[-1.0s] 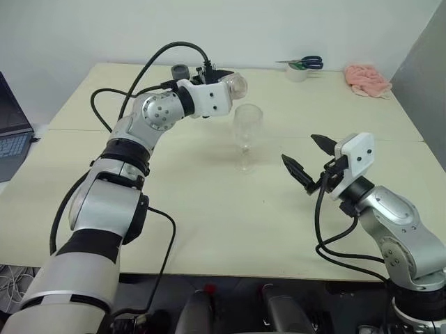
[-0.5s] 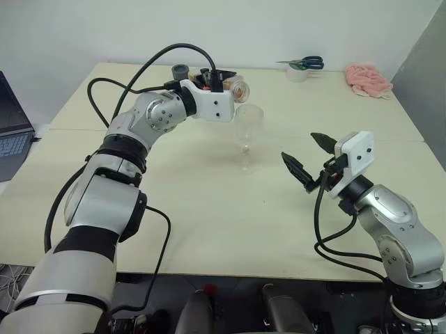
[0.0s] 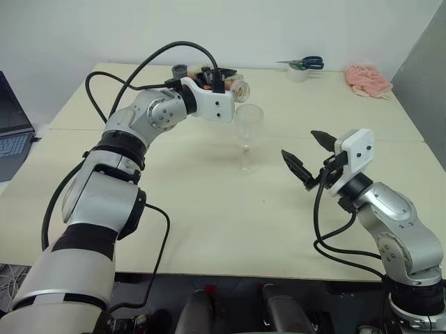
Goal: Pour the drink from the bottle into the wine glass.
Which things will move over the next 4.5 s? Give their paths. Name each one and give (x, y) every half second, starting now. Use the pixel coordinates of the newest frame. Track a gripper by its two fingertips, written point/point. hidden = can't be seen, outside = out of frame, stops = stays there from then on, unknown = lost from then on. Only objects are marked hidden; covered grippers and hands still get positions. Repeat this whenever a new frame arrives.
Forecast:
clear plastic bottle with red label: (213, 79) (213, 78) (212, 74) (212, 70) (211, 66) (210, 66) (200, 82) (158, 107) (148, 130) (154, 140)
left gripper: (238, 71)/(221, 95) (239, 74)/(219, 95) (237, 70)/(217, 91) (236, 65)/(216, 87) (236, 62)/(215, 84) (237, 61)/(215, 83) (219, 65)/(200, 88) (169, 92)/(138, 98) (158, 113)/(128, 122) (168, 127)/(135, 130)
right gripper: (282, 149)/(310, 131) (279, 148)/(309, 129) (278, 148)/(306, 129) (276, 149)/(304, 130) (275, 150)/(303, 132) (271, 152)/(299, 134) (267, 130)/(295, 110) (288, 125)/(315, 114) (280, 128)/(305, 115) (280, 127)/(306, 115)

